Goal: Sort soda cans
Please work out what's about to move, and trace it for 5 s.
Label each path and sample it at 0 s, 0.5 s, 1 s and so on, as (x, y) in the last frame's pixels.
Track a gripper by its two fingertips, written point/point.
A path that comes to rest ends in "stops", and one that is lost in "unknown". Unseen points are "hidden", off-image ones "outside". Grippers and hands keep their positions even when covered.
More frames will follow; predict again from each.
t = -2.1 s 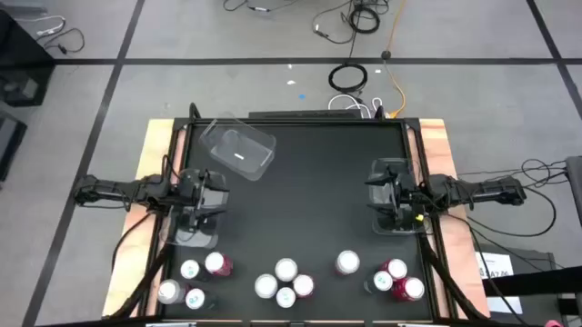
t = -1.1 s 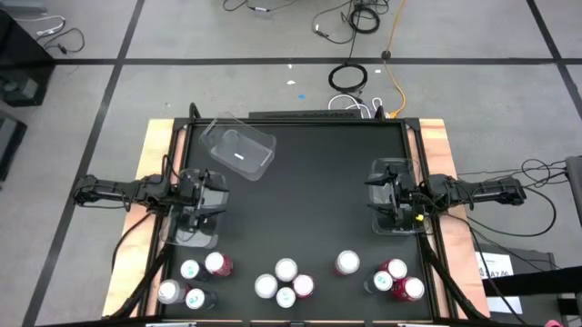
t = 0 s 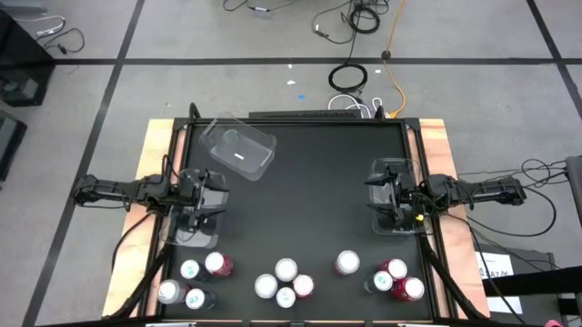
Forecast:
robot's left gripper: (230, 193)/(226, 212) (230, 193)/(226, 212) (230, 193)/(226, 212) (229, 188)/(225, 205) (227, 176)/(226, 188) (218, 154)/(227, 163) (226, 135)/(238, 143) (224, 113)/(235, 119) (213, 107)/(224, 114) (211, 118)/(220, 126) (211, 123)/(221, 130)

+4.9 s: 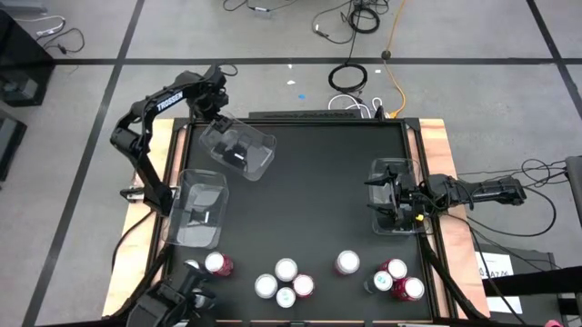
clear plastic bin: (237, 147) (237, 147) (237, 147) (237, 147) (237, 148) (236, 149) (237, 153) (246, 155) (259, 152) (267, 158) (276, 174)
robot's left gripper: (211, 122)/(221, 129) (211, 124)/(219, 130) (211, 125)/(218, 130) (210, 128)/(215, 132) (211, 125)/(213, 127) (211, 127)/(212, 127) (213, 132)/(213, 133) (226, 128)/(227, 128) (239, 125)/(240, 125) (247, 130)/(248, 130) (263, 145)/(264, 146)

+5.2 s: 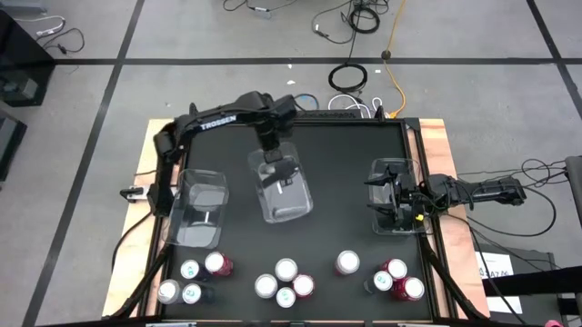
clear plastic bin: (281, 183) (284, 196) (285, 194) (283, 180) (287, 175) stops
robot's left gripper: (274, 150)/(274, 150) (284, 164)/(284, 164) (285, 158)/(285, 159) (284, 144)/(284, 145) (291, 140)/(291, 140) (291, 137)/(291, 140) (289, 128)/(290, 132) (261, 122)/(263, 126) (216, 146)/(217, 146) (197, 185)/(197, 186) (201, 201)/(201, 201)

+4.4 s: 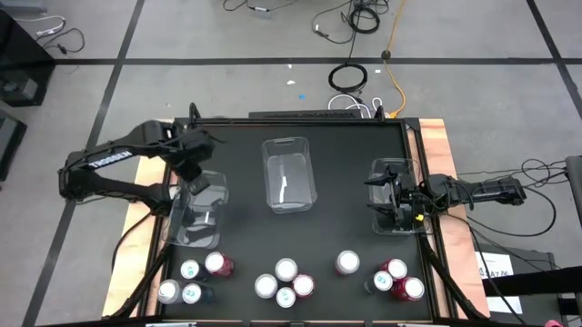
clear plastic bin: (197, 208) (197, 208) (197, 208) (199, 208) (205, 202) (211, 190) (224, 179) (231, 174) (231, 174) (231, 174) (237, 176)
robot's left gripper: (198, 179)/(198, 180) (199, 200)/(199, 200) (203, 202)/(203, 202) (202, 208)/(202, 208) (223, 198)/(223, 198) (241, 177)/(241, 177) (253, 155)/(253, 155) (254, 149)/(255, 149) (242, 174)/(242, 174) (249, 194)/(249, 194) (261, 196)/(261, 196)

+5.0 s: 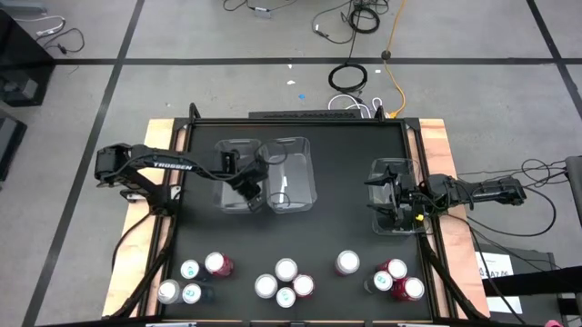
clear plastic bin: (397, 196) (397, 196) (397, 196) (397, 196) (397, 196) (397, 196) (397, 196) (397, 196) (397, 196) (384, 193) (361, 188)
robot's left gripper: (261, 196)/(261, 196) (257, 196)/(257, 197) (252, 184)/(252, 184) stops
robot's right gripper: (366, 205)/(364, 184) (366, 205)/(364, 184) (366, 205)/(364, 184) (366, 205)/(364, 184) (367, 204)/(364, 183) (366, 200)/(364, 182) (371, 184)/(372, 173) (375, 183)/(375, 183) (382, 201)/(382, 201) (371, 204)/(371, 204) (340, 190)/(340, 190)

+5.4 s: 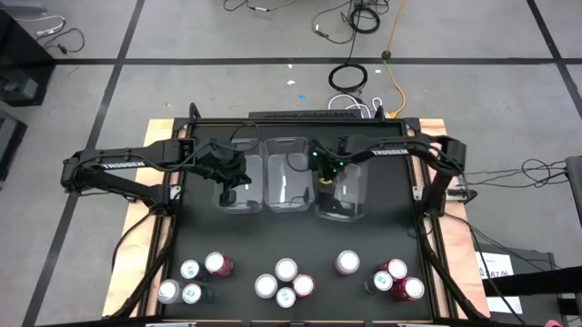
robot's left gripper: (251, 181)/(251, 183) (251, 183)/(251, 184) (251, 183)/(251, 184) (251, 183)/(251, 184) (251, 183)/(251, 184) (252, 182)/(252, 184) (258, 178)/(258, 180) (261, 176)/(261, 178) (268, 178)/(268, 179) (268, 190)/(268, 192) (268, 199)/(269, 200)
robot's right gripper: (319, 176)/(319, 176) (312, 172)/(312, 172) (322, 177)/(322, 177) (313, 195)/(313, 195) (311, 197)/(311, 197) (320, 193)/(320, 193) (332, 177)/(332, 177) (341, 191)/(341, 191) (356, 202)/(356, 202) (367, 215)/(367, 215) (366, 218)/(366, 218)

